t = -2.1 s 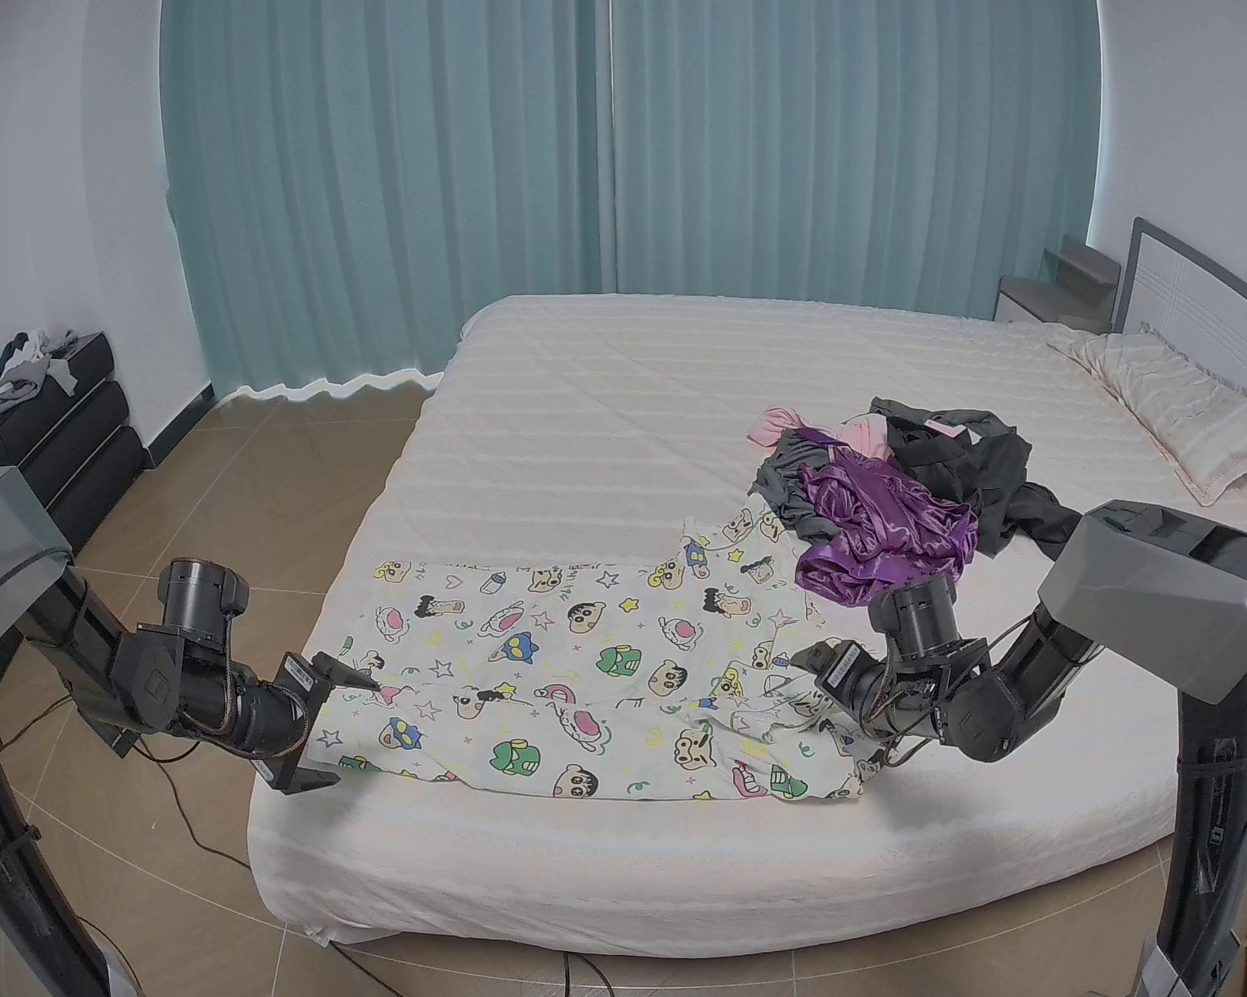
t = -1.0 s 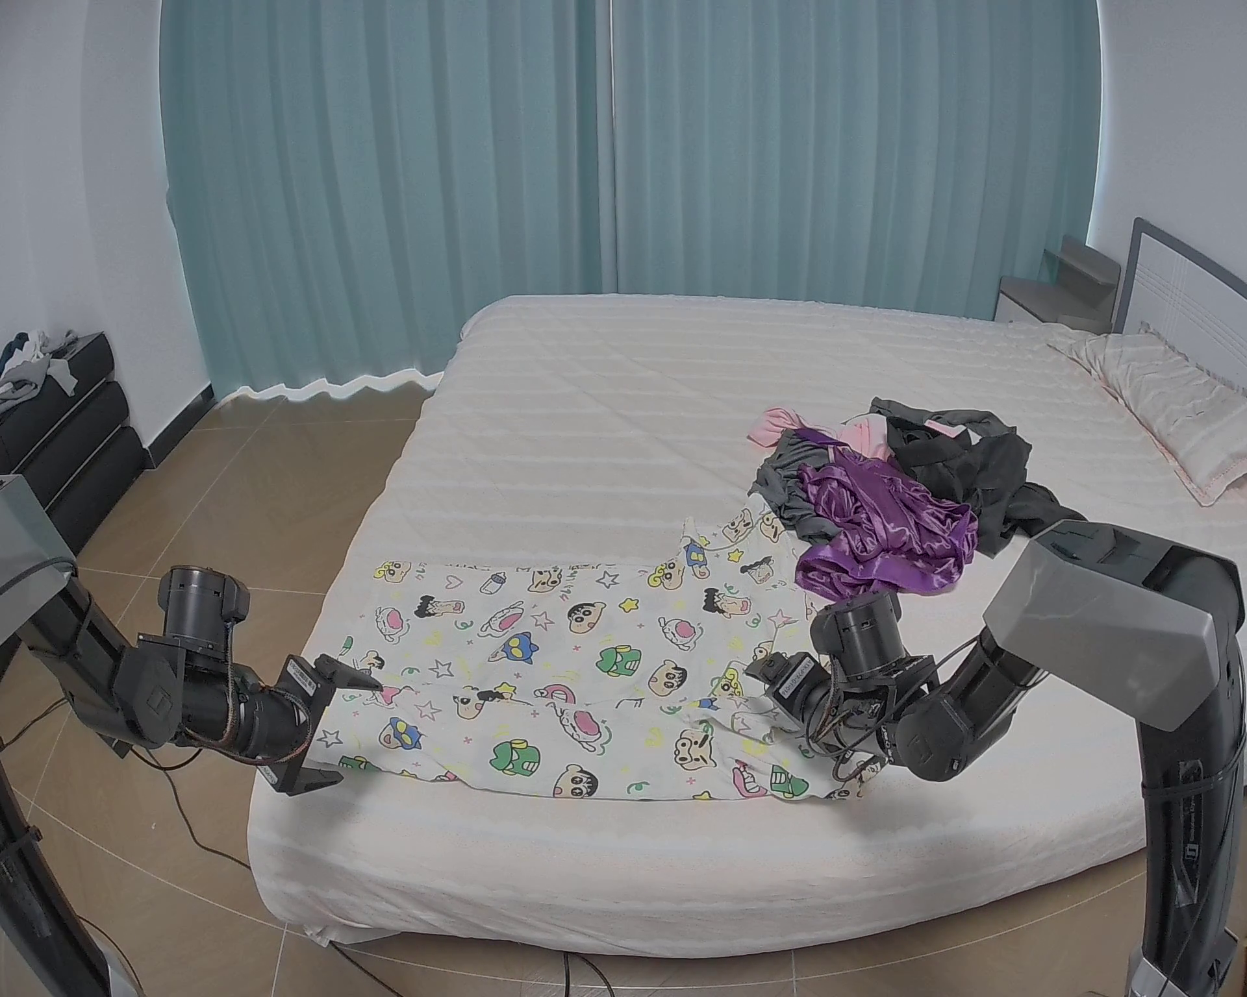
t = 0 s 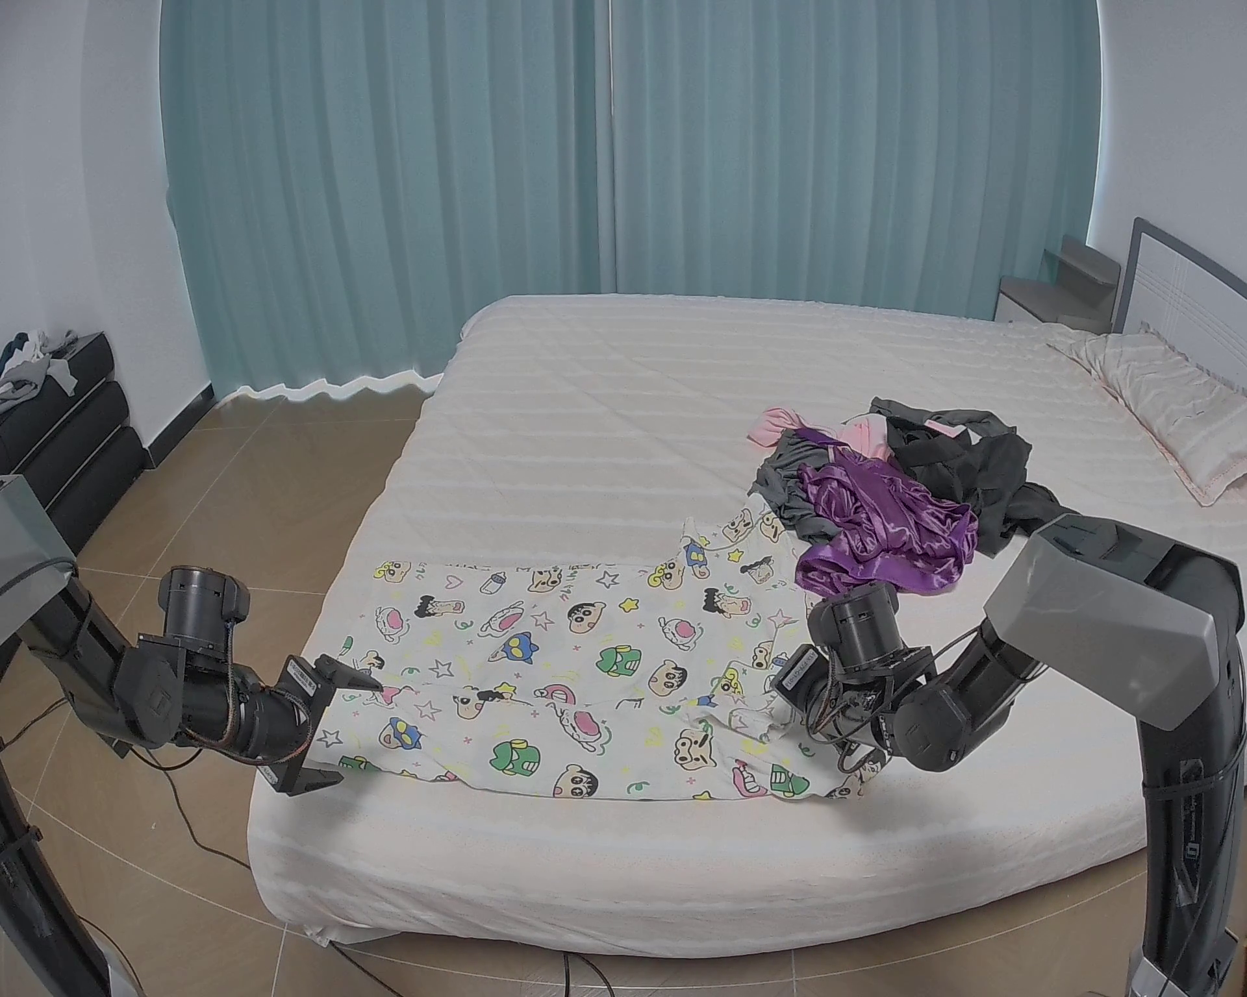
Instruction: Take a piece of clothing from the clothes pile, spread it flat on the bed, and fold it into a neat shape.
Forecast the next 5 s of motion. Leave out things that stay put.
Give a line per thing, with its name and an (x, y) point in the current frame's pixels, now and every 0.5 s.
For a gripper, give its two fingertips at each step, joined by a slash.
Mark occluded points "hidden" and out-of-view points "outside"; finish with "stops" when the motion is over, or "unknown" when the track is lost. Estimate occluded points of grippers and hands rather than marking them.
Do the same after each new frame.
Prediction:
robot's right gripper: (792, 690)/(795, 693) (807, 682)/(810, 685) (792, 715)/(795, 717) (749, 750)/(825, 789) (747, 722)/(830, 772) (723, 722)/(800, 764) (737, 697)/(812, 740) (790, 692)/(862, 722) (776, 719)/(843, 731) (806, 739)/(817, 741) (824, 694)/(827, 695)

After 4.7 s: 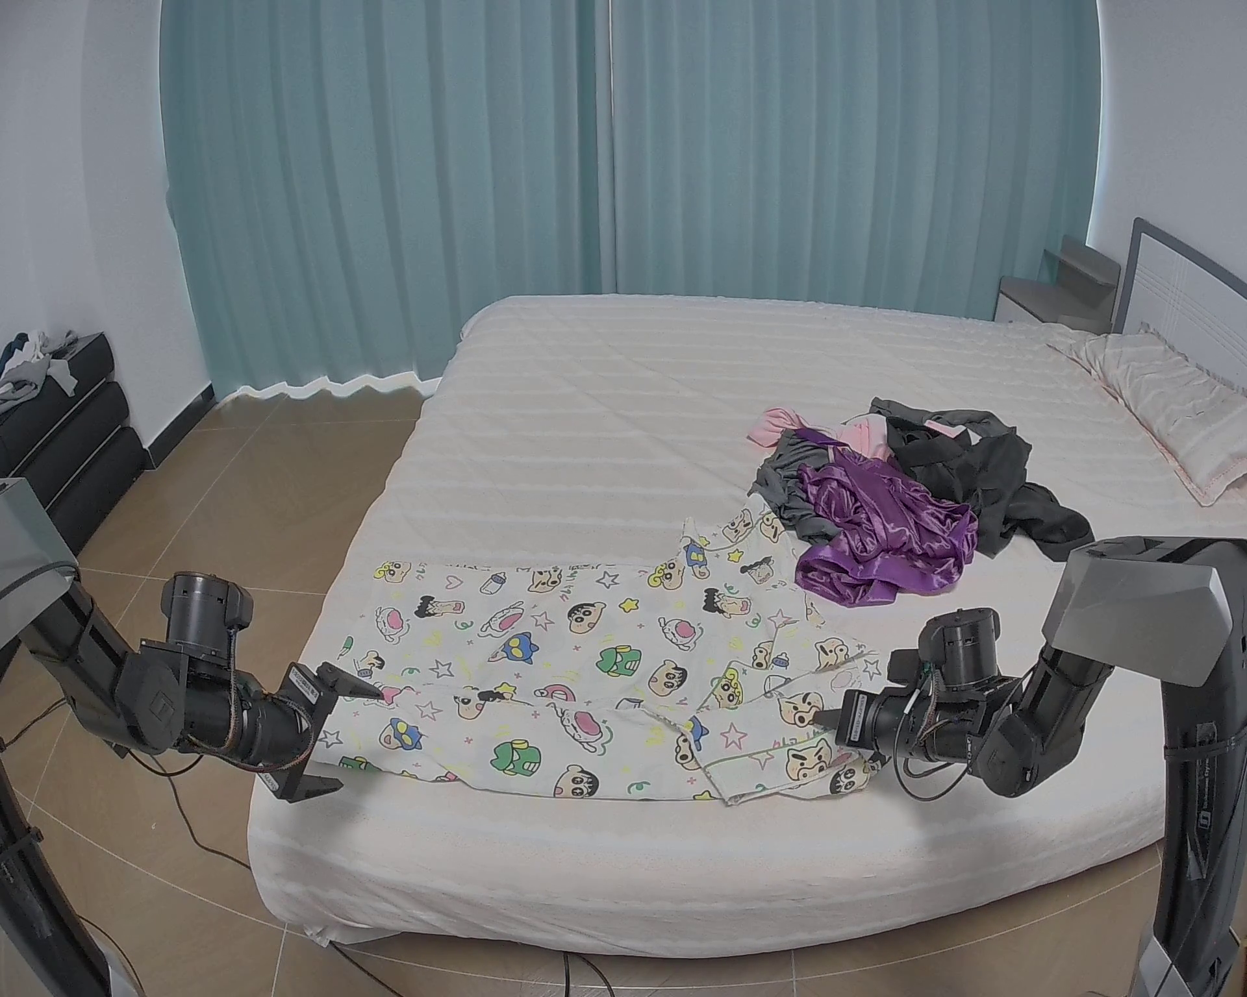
robot's left gripper: (341, 780)/(379, 697) (340, 780)/(379, 697) (320, 755)/(355, 671) (295, 679)/(344, 620) (334, 681)/(394, 650) (340, 690)/(404, 670) (333, 693)/(396, 675) (352, 689)/(354, 688) (326, 686)/(329, 685) (335, 675)/(337, 673) (339, 667)/(349, 662)
robot's right gripper: (816, 716)/(819, 717) (824, 679)/(827, 679) (827, 666)/(830, 667) (831, 676)/(834, 676) (827, 687)/(830, 688) (825, 689)/(828, 690) (824, 690)/(827, 690) (824, 695)/(827, 695) (819, 680)/(822, 681) (819, 676)/(822, 676) (813, 685)/(825, 688)

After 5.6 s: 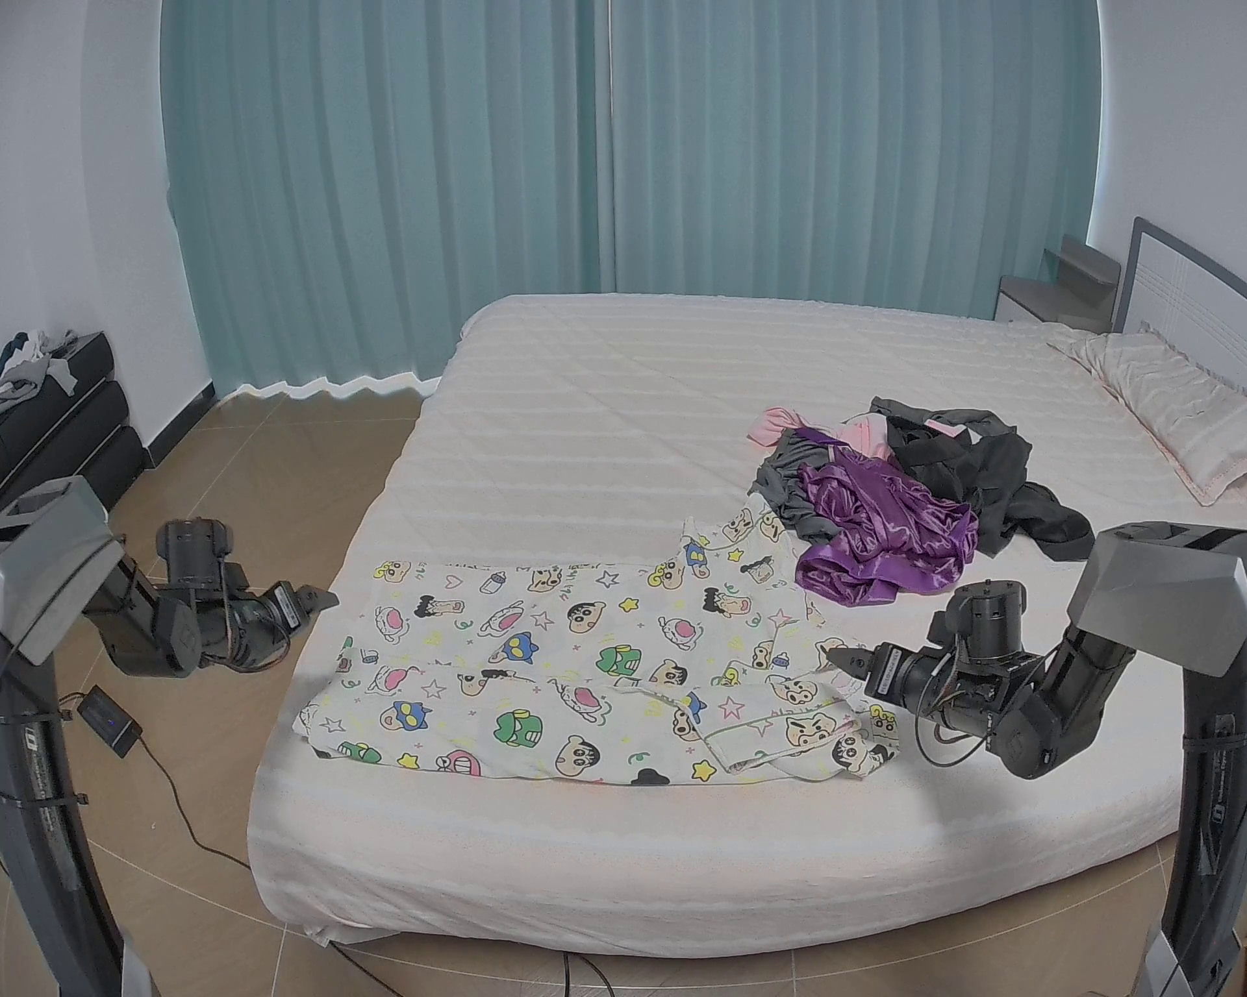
white cartoon-print shirt: (598, 664) (598, 668) (598, 728) (599, 755) (600, 777) stops
robot's left gripper: (282, 643)/(335, 603) (255, 664)/(290, 596) (269, 686)/(296, 611) (281, 704)/(310, 630) (297, 647)/(333, 582) (343, 653)/(394, 613) (348, 662)/(399, 623) (361, 644)/(363, 642) stops
robot's right gripper: (831, 655)/(894, 677) (859, 654)/(919, 698) (852, 663)/(908, 714) (848, 669)/(903, 719) (840, 675)/(897, 723) (824, 689)/(883, 735) (820, 695)/(880, 740) (801, 673)/(863, 716) (782, 607)/(845, 645) (757, 595)/(821, 625) (806, 572)/(872, 605)

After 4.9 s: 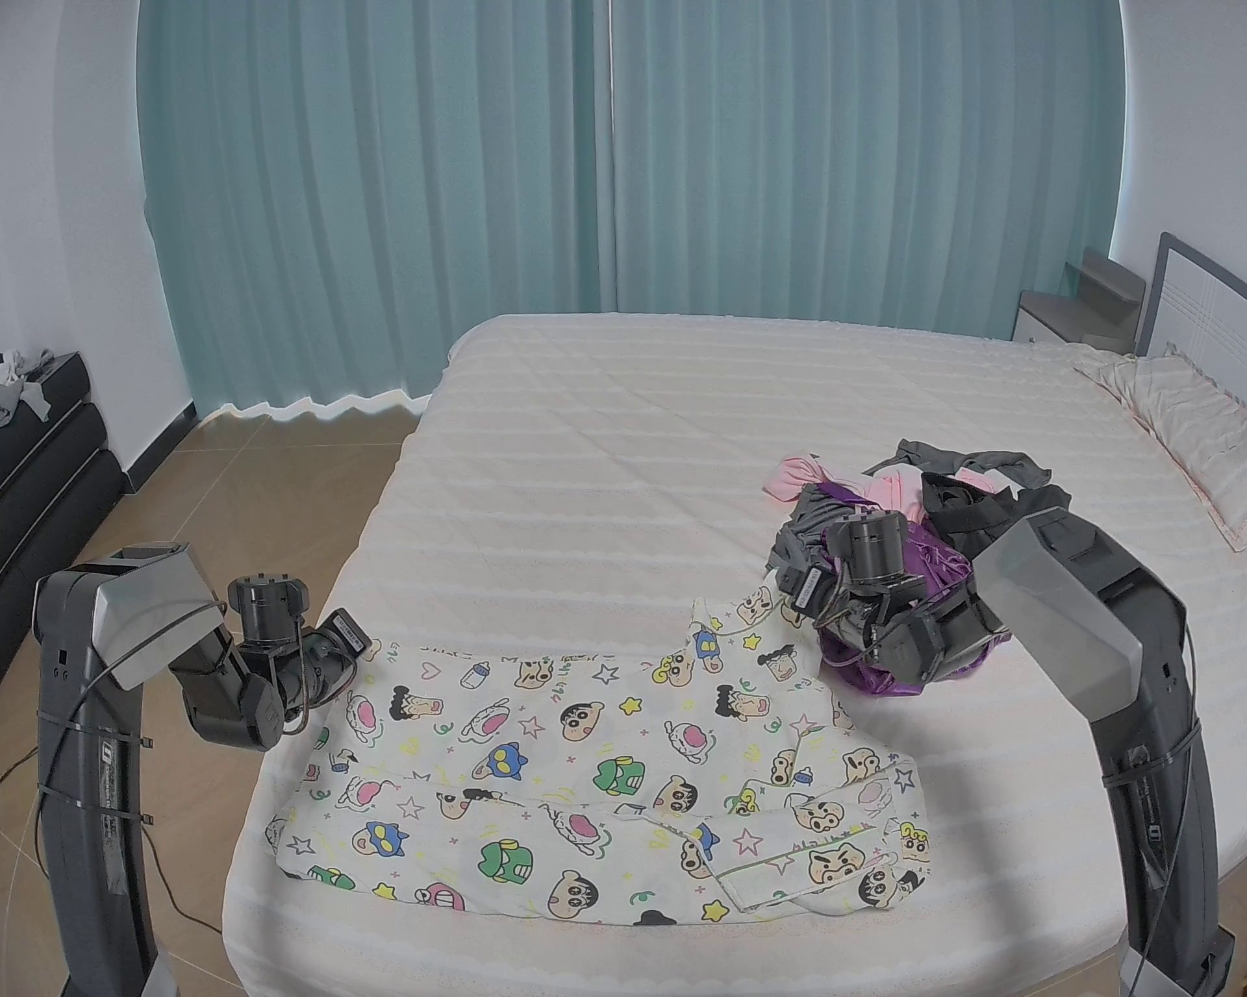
robot's left gripper: (357, 638)/(359, 636) (357, 638)/(359, 636) (356, 638)/(358, 636) (357, 640)/(359, 638) (356, 640)/(358, 638) (350, 630)/(351, 628) (347, 602)/(349, 600) (345, 583)/(347, 581) (344, 581)/(346, 579) (334, 590)/(336, 587) (317, 609)/(319, 607)
robot's right gripper: (785, 575)/(852, 606) (865, 544)/(925, 584) (771, 566)/(839, 599) (751, 584)/(819, 612) (778, 605)/(788, 609) (795, 599)/(797, 600) (810, 577)/(812, 579) (811, 555)/(813, 556) (815, 562)/(817, 563) (819, 590)/(822, 592) (834, 607)/(837, 609)

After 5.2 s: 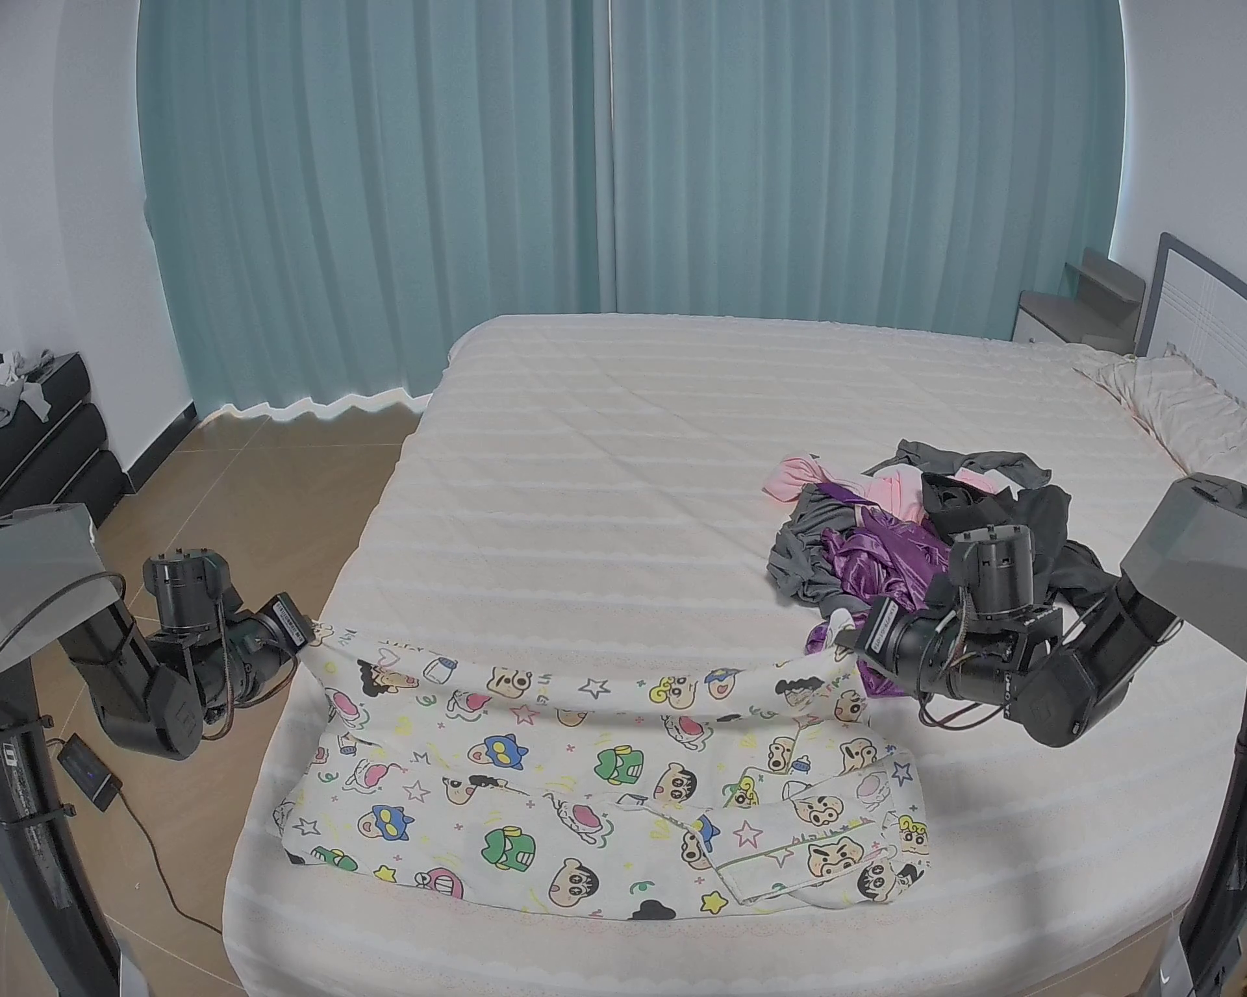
white cartoon-print shirt: (596, 781) (596, 793) (596, 805) stops
robot's left gripper: (305, 624)/(307, 622) (298, 684)/(300, 682) (316, 736)/(319, 735) (294, 760)/(348, 724) (282, 745)/(309, 678) stops
robot's right gripper: (839, 637)/(841, 639) (849, 712)/(851, 713) (863, 774)/(865, 775) (822, 764)/(885, 778) (829, 735)/(889, 756) (849, 756)/(857, 758) (857, 732)/(860, 732) (841, 728)/(844, 729) (821, 747)/(882, 748) (812, 739)/(882, 739) (845, 733)/(848, 733)

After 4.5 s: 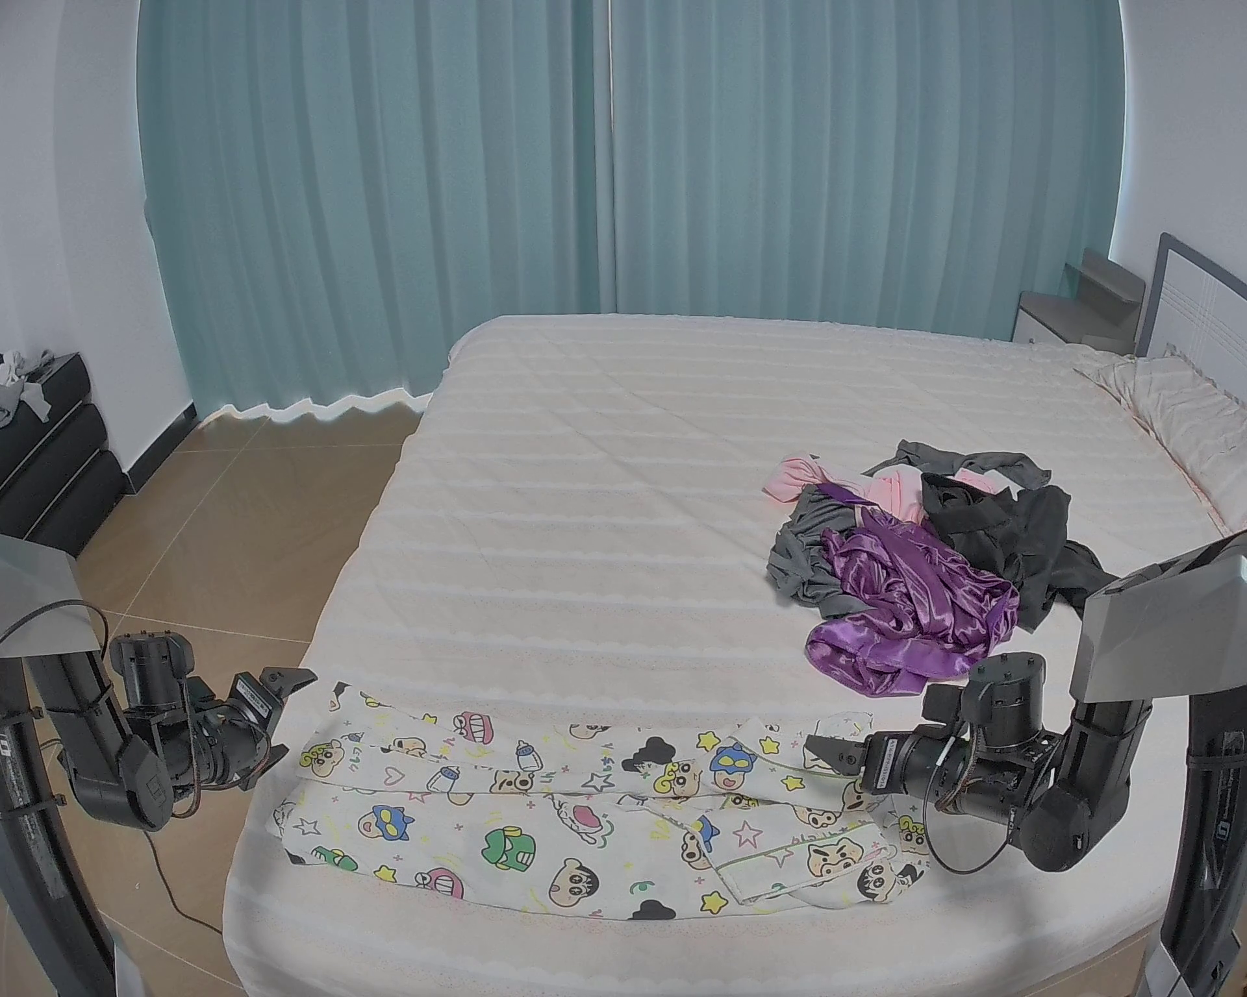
robot's right gripper: (812, 739)/(882, 739) (845, 733)/(848, 733) (834, 714)/(837, 714) (826, 687)/(829, 687) (821, 697)/(837, 698) (840, 677)/(905, 695) (826, 742)/(884, 759) (803, 753)/(864, 763) (834, 761)/(837, 762) (858, 786)/(860, 786) (844, 776)/(896, 787)

